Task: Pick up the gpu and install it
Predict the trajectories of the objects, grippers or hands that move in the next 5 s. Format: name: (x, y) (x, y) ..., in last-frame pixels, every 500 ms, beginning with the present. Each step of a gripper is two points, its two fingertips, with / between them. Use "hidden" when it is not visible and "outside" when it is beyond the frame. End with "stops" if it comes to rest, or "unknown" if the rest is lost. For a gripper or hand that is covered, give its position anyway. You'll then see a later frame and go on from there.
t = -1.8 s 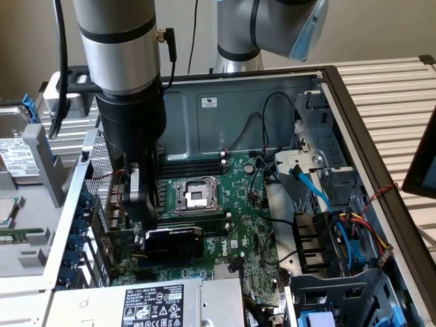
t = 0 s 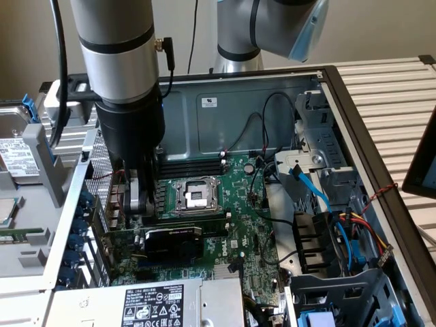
gripper: (158, 233)/(158, 233) (156, 237)/(156, 237) (155, 239)/(155, 239) (154, 240)/(154, 241) (154, 243)/(154, 244) (154, 244)/(154, 245) (154, 239)/(154, 240) (166, 239)/(166, 239) (173, 239)/(173, 239) stops

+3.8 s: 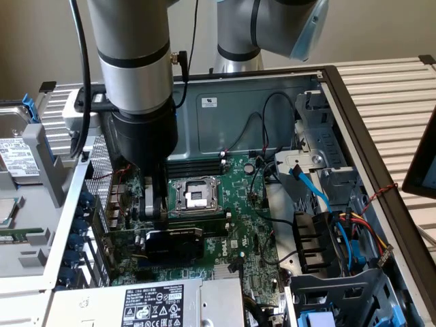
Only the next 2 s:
gripper: (172, 239)/(172, 239) (173, 240)/(173, 241) (174, 243)/(174, 243) (170, 234)/(170, 234) (168, 230)/(168, 231)

